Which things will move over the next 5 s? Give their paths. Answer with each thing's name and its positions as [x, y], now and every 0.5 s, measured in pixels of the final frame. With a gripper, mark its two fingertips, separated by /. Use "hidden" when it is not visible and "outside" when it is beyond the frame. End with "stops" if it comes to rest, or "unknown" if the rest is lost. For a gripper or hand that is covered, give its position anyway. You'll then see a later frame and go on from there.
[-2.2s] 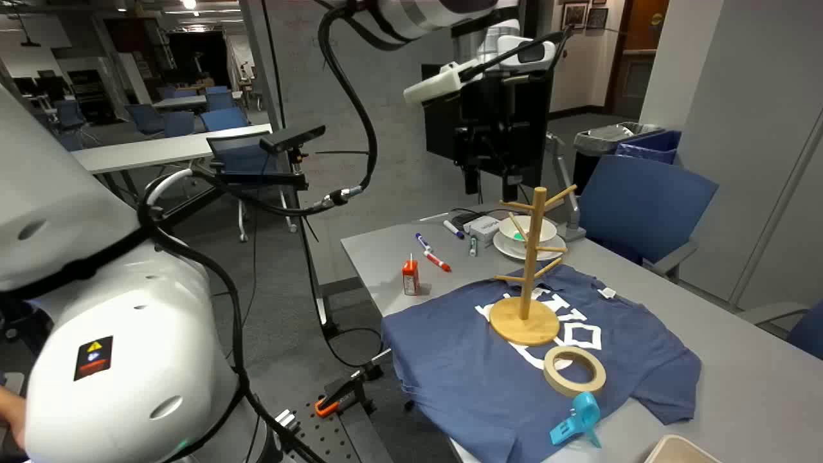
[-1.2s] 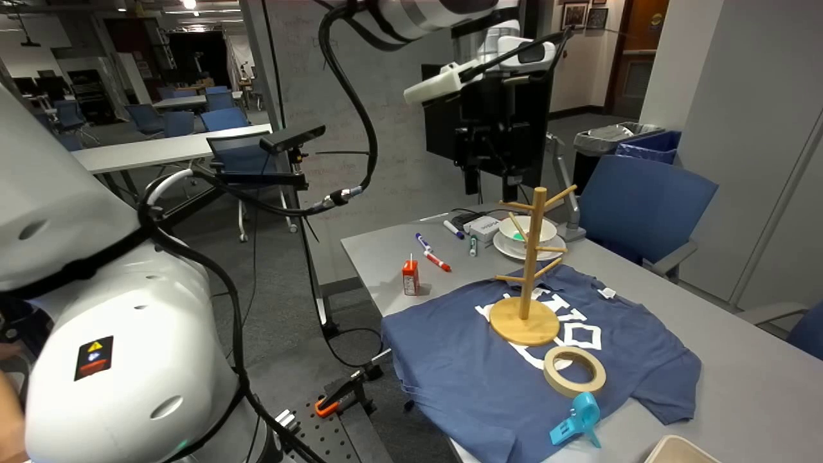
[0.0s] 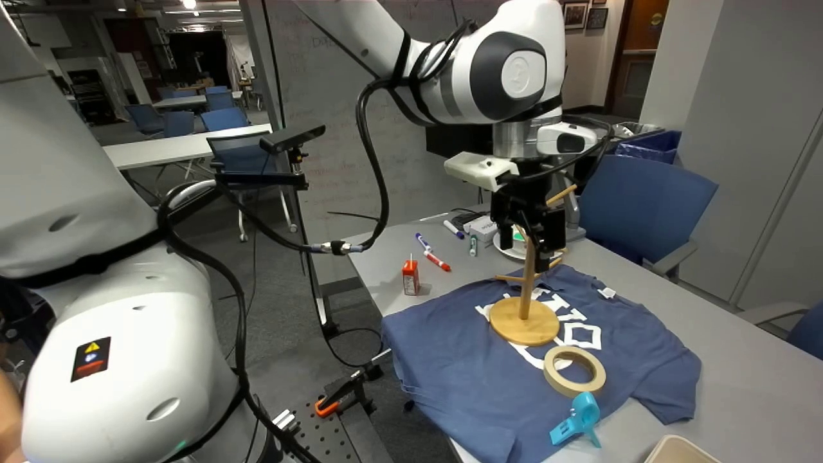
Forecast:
gripper: [542, 270]/[509, 250] [543, 281]/[511, 260] [576, 332]/[545, 302] [599, 354]/[569, 321] [601, 373]/[572, 340] [599, 394]/[570, 361] [599, 395]/[570, 362] [604, 410]/[573, 374] [609, 418]/[578, 380] [598, 410]/[583, 390] [593, 403]/[586, 394]

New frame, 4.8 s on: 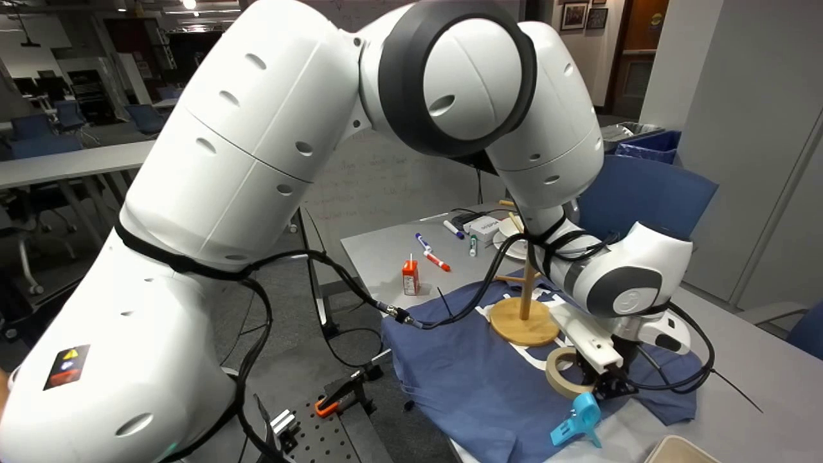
roll of masking tape: [576, 373] [580, 375] [583, 377] [580, 393] [577, 401] [577, 401] [577, 400] [575, 398] [582, 395] [597, 391] [615, 385]
wooden mug tree: [530, 273] [535, 277] [539, 282] stops
blue printed T-shirt: [535, 358] [540, 363] [545, 368] [548, 372] stops
light blue plastic clip: [579, 421] [580, 428] [582, 435] [578, 452] [576, 460] stops
gripper: [593, 402]/[586, 393] [595, 405]/[588, 396] [604, 410]/[597, 400] [601, 407]/[594, 396] [587, 407]/[586, 406] [587, 421]/[574, 403] [593, 433]/[573, 403] [590, 428]/[583, 418] [595, 427]/[587, 416] [621, 425]/[612, 414] [646, 416]/[635, 405]

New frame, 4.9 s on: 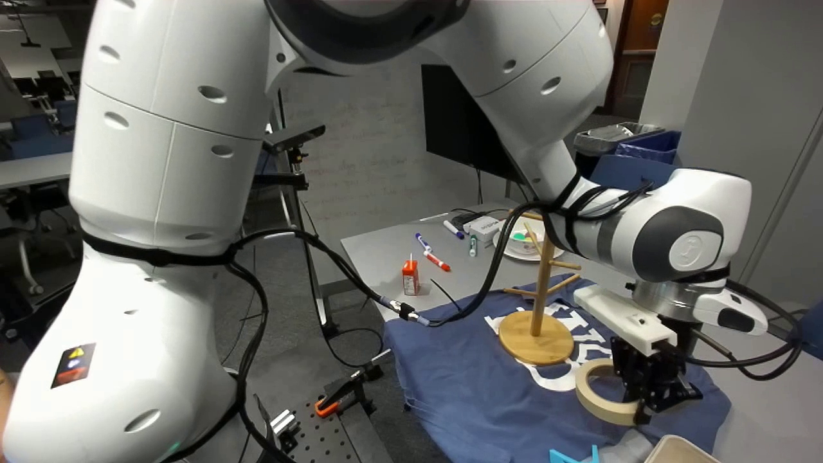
roll of masking tape: [612, 392] [624, 363] [624, 334] [612, 296] [602, 264] [594, 246] [584, 246] [579, 240] [552, 221] [523, 209] [505, 208]
gripper: [641, 423]/[630, 412] [662, 394]/[649, 383] [666, 365]/[653, 354] [654, 325]/[640, 315] [647, 283]/[633, 275] [636, 266]/[623, 258] [624, 267]/[611, 259] [620, 260]/[607, 253] [596, 234]/[583, 228] [556, 217]/[545, 213] [537, 215]/[526, 211]

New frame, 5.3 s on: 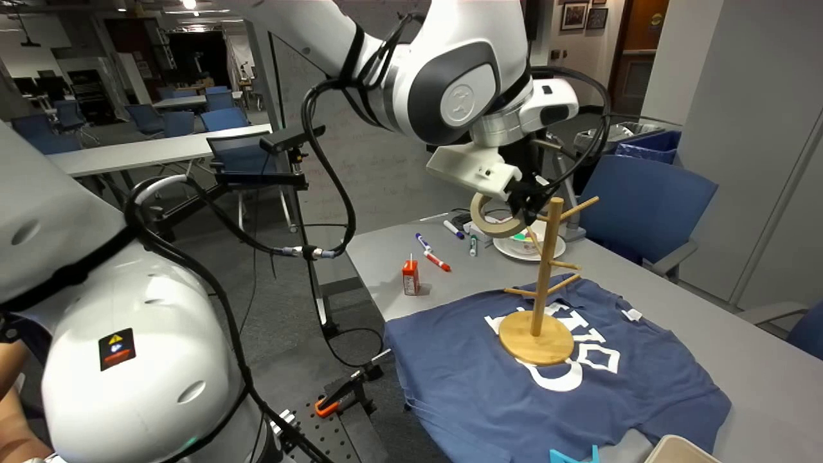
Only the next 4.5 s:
roll of masking tape: [500, 211] [505, 219] [523, 227] [540, 236] stops
gripper: [531, 221]/[521, 217] [532, 232]/[522, 228] [541, 235]/[530, 230] [559, 240]/[525, 227] [566, 240]/[522, 223] [565, 223]/[517, 209] [555, 185]/[504, 177] [540, 181]/[489, 173] stops

